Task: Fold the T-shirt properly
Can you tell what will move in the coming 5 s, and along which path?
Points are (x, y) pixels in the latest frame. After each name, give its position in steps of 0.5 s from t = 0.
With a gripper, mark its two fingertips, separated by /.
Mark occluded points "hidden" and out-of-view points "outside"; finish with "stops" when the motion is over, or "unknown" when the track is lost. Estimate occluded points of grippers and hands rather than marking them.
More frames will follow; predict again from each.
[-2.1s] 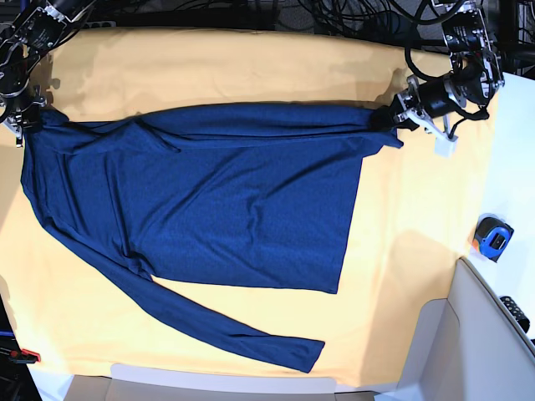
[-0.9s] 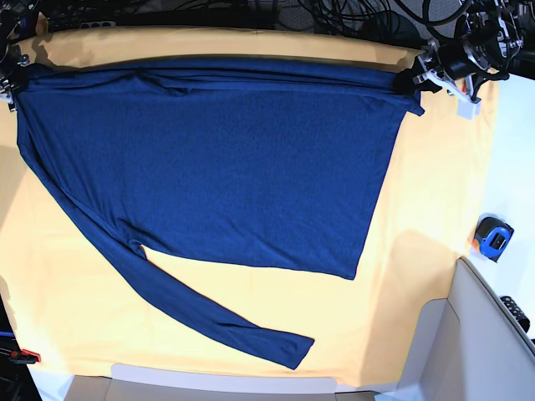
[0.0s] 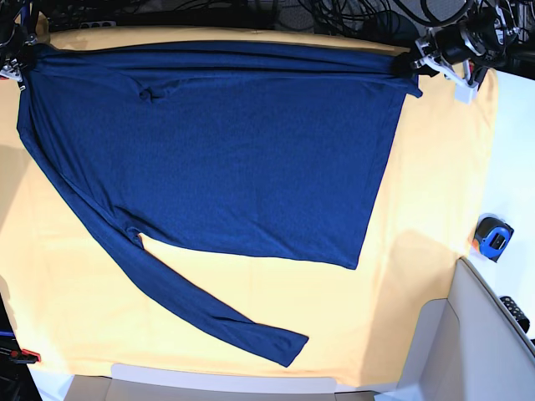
robot's left gripper: (394, 66)/(393, 67) (396, 67)/(393, 68) (397, 66)/(393, 68) (397, 67)/(393, 68) (397, 66)/(393, 68) (398, 68)/(393, 70) (422, 97)/(419, 99) (433, 161)/(430, 163) (405, 174)/(402, 177) (405, 173)/(401, 177) (404, 190)/(397, 195)
robot's right gripper: (38, 63)/(37, 61) (38, 61)/(36, 53) (37, 48)/(34, 39) (37, 45)/(34, 35) (34, 61)/(27, 45) (32, 79)/(24, 63) (35, 108)/(29, 94) (79, 144)/(79, 130) (68, 220)/(65, 211) (107, 244)/(107, 235) (80, 274)/(74, 264)

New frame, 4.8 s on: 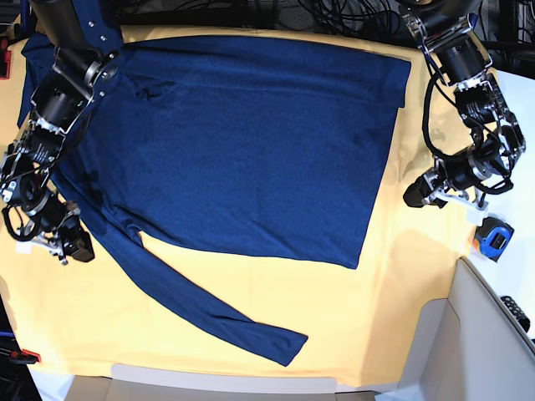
robot's left gripper: (411, 190)/(405, 195) (391, 185)/(384, 190) (389, 185)/(382, 190) (389, 184)/(382, 190) (389, 184)/(382, 189) (389, 184)/(382, 189) (389, 184)/(382, 189) (382, 192)/(375, 197) (374, 228)/(367, 234) (370, 237)/(362, 242) (341, 243)/(333, 248)
robot's right gripper: (94, 265)/(92, 256) (62, 272)/(51, 259) (90, 255)/(72, 258) (101, 217)/(84, 219) (97, 213)/(81, 214) (109, 213)/(93, 213) (122, 215)/(106, 216) (117, 213)/(116, 213) stops

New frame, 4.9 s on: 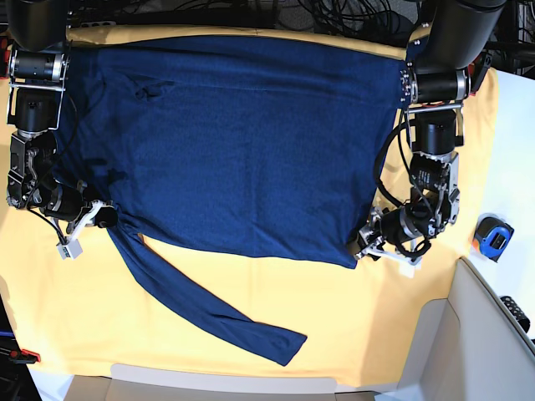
navy blue long-sleeved T-shirt: (208, 159) (207, 159) (207, 159) (206, 159) (205, 152) (203, 137) (201, 125) (200, 118) stops
robot's left gripper: (348, 243)/(340, 249) (343, 248)/(335, 253) (339, 250)/(339, 250) (336, 250)/(336, 250) (348, 234)/(348, 234) (357, 201)/(357, 201) (354, 180)/(353, 180) (353, 163)/(352, 163) (356, 149)/(356, 149) (361, 150)/(351, 150) (360, 152)/(351, 151)
robot's right gripper: (117, 210)/(116, 210) (117, 210)/(116, 210) (117, 210)/(116, 210) (107, 222)/(106, 222) (80, 224)/(79, 224) (63, 179)/(61, 179) (57, 148)/(55, 149) (76, 109)/(75, 109) (85, 100)/(83, 100) (87, 98)/(68, 103) (38, 113)/(15, 115)

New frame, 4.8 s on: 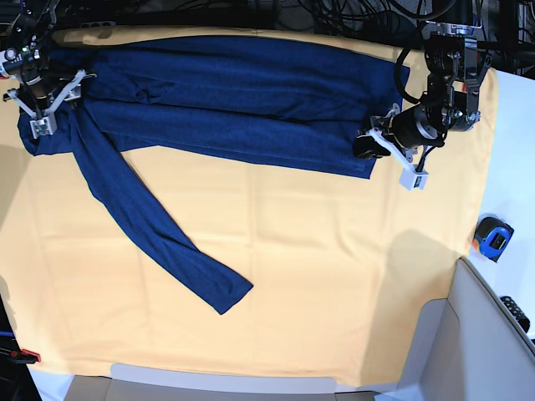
navy blue long-sleeved T-shirt: (199, 116) (199, 115) (199, 114) (199, 114) (200, 114) (203, 113) (207, 109) stops
robot's left gripper: (360, 150)/(351, 150) (359, 161)/(349, 160) (358, 165)/(348, 164) stops
robot's right gripper: (63, 99)/(41, 102) (38, 129)/(14, 129) (89, 188)/(59, 188) (110, 181)/(82, 179) (120, 185)/(101, 182) (133, 170)/(132, 170) (153, 141)/(152, 142) (204, 105)/(203, 106) (211, 88)/(208, 91) (226, 105)/(201, 135) (179, 190)/(149, 192)

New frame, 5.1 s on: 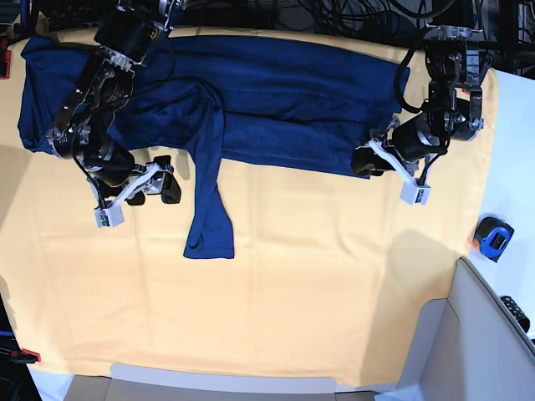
robot's left gripper: (359, 167)/(349, 166) (359, 167)/(349, 166) (359, 166)/(349, 164) (358, 166)/(348, 165) (360, 161)/(350, 160) (361, 166)/(351, 165) (433, 200)/(425, 203) (437, 196)/(428, 199) (424, 172)/(415, 174) (402, 143)/(392, 142) (393, 113)/(383, 113)
robot's right gripper: (179, 189)/(154, 188) (187, 229)/(173, 219) (200, 239)/(191, 226) (229, 235)/(217, 222) (223, 224)/(222, 224) (292, 209)/(291, 209) (346, 138)/(345, 139) (356, 107)/(341, 123) (337, 155)/(306, 176) (179, 199)/(155, 187) (118, 187)/(101, 169)

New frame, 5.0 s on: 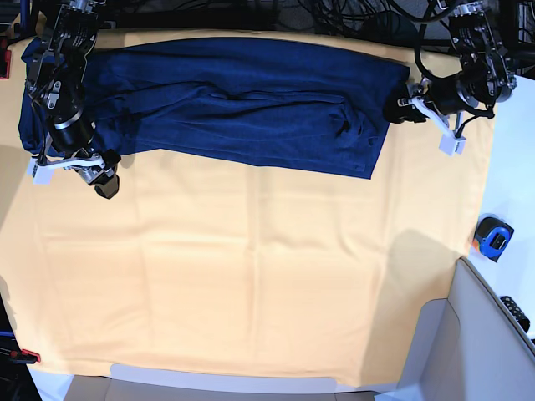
navy blue long-sleeved T-shirt: (210, 103) (209, 103) (206, 103) (205, 103) (198, 102) (185, 100) (161, 99) (149, 98) (143, 98) (139, 98) (137, 98)
robot's left gripper: (393, 113)/(383, 113) (392, 110)/(383, 112) (361, 110)/(353, 111) (358, 113)/(355, 114) (339, 117)/(337, 117) (294, 124)/(292, 124) (226, 121)/(224, 120) (184, 106)/(183, 104) (161, 105)/(160, 104) (148, 108)/(147, 107) (148, 119)/(137, 105)
robot's right gripper: (118, 187)/(101, 169) (119, 183)/(101, 165) (119, 183)/(102, 165) (119, 182)/(101, 165) (24, 152)/(14, 128) (13, 127)/(4, 103) (15, 119)/(7, 94) (16, 118)/(8, 93) (21, 106)/(15, 82) (27, 103)/(22, 78) (27, 104)/(22, 79)

